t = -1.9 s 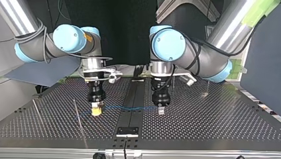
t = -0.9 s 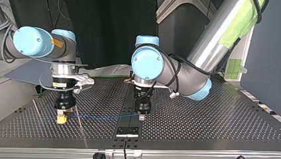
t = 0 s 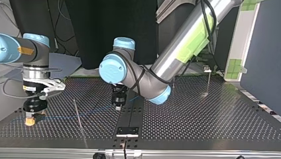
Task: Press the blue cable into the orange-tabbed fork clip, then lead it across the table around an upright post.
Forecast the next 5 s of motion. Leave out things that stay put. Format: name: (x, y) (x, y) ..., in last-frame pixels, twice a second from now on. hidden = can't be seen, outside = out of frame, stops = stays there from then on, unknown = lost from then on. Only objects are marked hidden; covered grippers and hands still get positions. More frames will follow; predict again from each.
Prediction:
blue cable: (107, 106) (103, 112) (96, 118) (90, 123) (89, 122) (94, 112) (99, 103) (101, 101) (103, 101) (104, 101) (106, 102)
robot's left gripper: (118, 109) (112, 116) (102, 125) (94, 128) (95, 128) (98, 117) (104, 106) (107, 101) (108, 102) (110, 101) (113, 101)
robot's right gripper: (35, 119) (29, 118) (26, 116) (23, 114) (27, 110) (33, 107) (44, 101) (53, 98) (59, 91) (65, 85) (65, 78)

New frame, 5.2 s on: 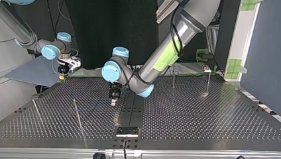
robot's left gripper: (114, 102) (114, 103) (115, 102) (116, 103) (115, 101) (114, 96) (121, 91) (120, 85) (102, 83) (86, 93) (80, 102)
robot's right gripper: (64, 75) (61, 69) (63, 65) (68, 62) stops

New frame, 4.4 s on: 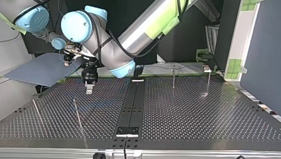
robot's left gripper: (88, 90) (80, 102) (82, 93) (78, 91) (72, 95) (72, 94) (74, 95) (84, 95) (90, 96) stops

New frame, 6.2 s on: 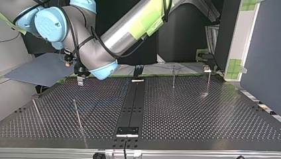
robot's left gripper: (83, 81) (89, 82) (90, 84) (92, 84) (96, 85) (96, 85) (96, 85) (97, 84) (99, 87) (113, 103) (112, 105)

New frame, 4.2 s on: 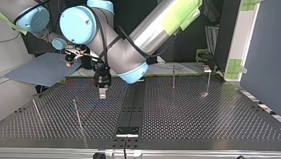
robot's left gripper: (103, 93) (116, 107) (109, 102) (109, 95) (114, 88) (119, 82) (123, 75) (127, 69) (132, 62) (137, 57) (146, 50)

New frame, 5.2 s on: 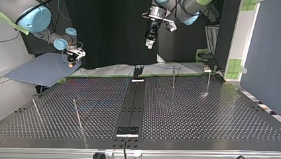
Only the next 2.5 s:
robot's left gripper: (149, 46) (154, 37) stops

